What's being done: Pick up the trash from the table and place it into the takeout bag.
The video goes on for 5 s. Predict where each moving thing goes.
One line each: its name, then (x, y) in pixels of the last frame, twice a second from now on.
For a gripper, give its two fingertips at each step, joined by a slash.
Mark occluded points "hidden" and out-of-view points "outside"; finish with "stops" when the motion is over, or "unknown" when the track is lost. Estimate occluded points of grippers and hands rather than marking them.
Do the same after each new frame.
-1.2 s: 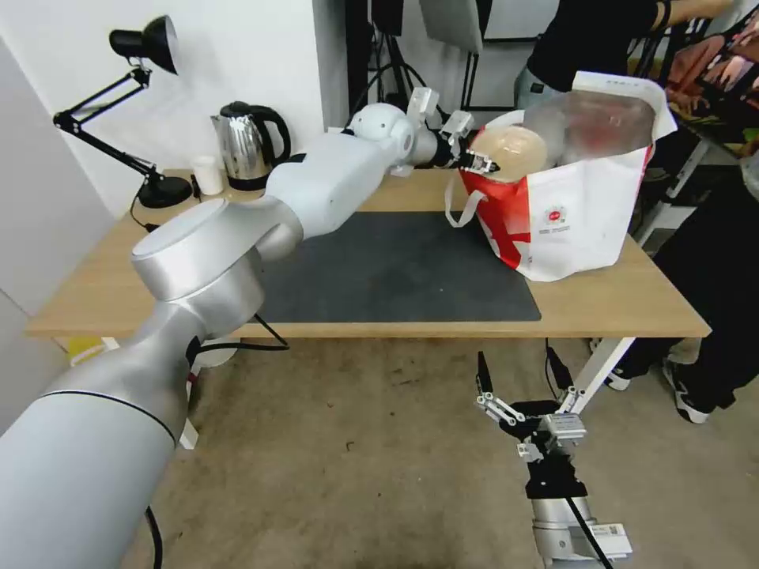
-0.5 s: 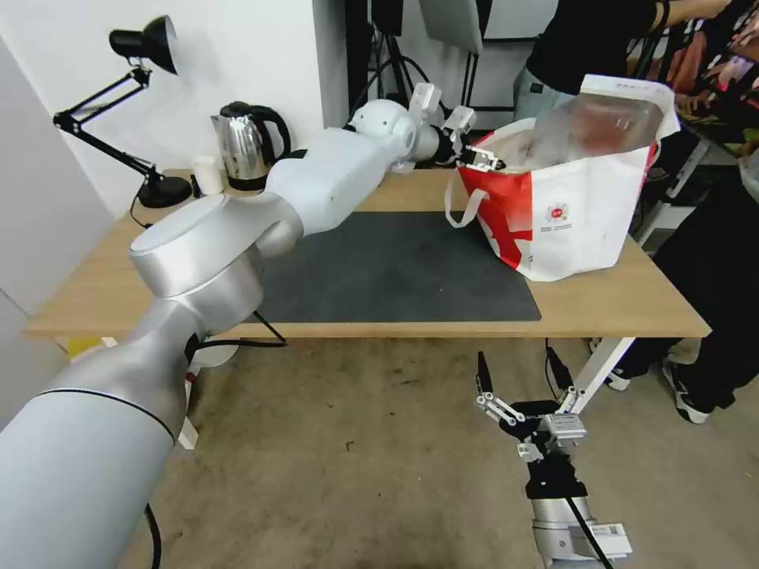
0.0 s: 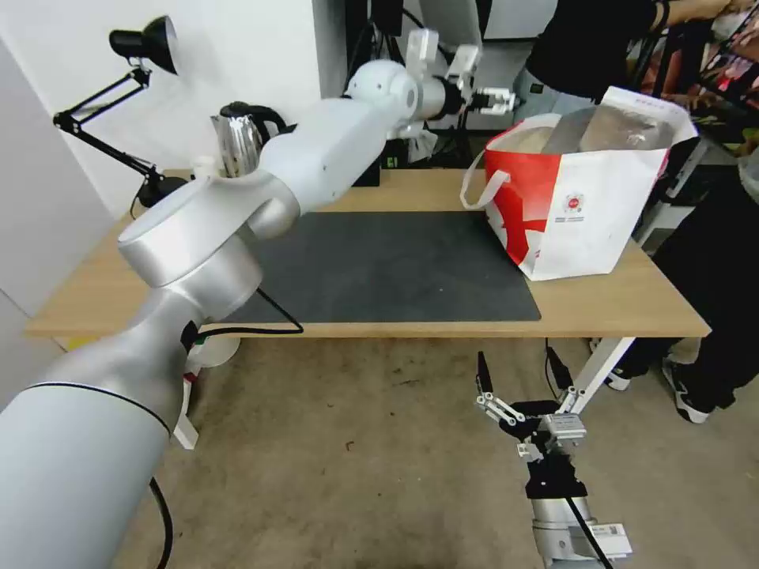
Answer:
robot's left gripper: (478, 99)/(523, 101) (490, 51)/(540, 41) (433, 10)/(481, 1) outside (254, 85)/(313, 103) (199, 155)/(266, 168) (196, 228)/(263, 234) (209, 278)/(273, 283) (209, 317)/(273, 319) (213, 340)/(278, 341) (220, 348)/(284, 348)

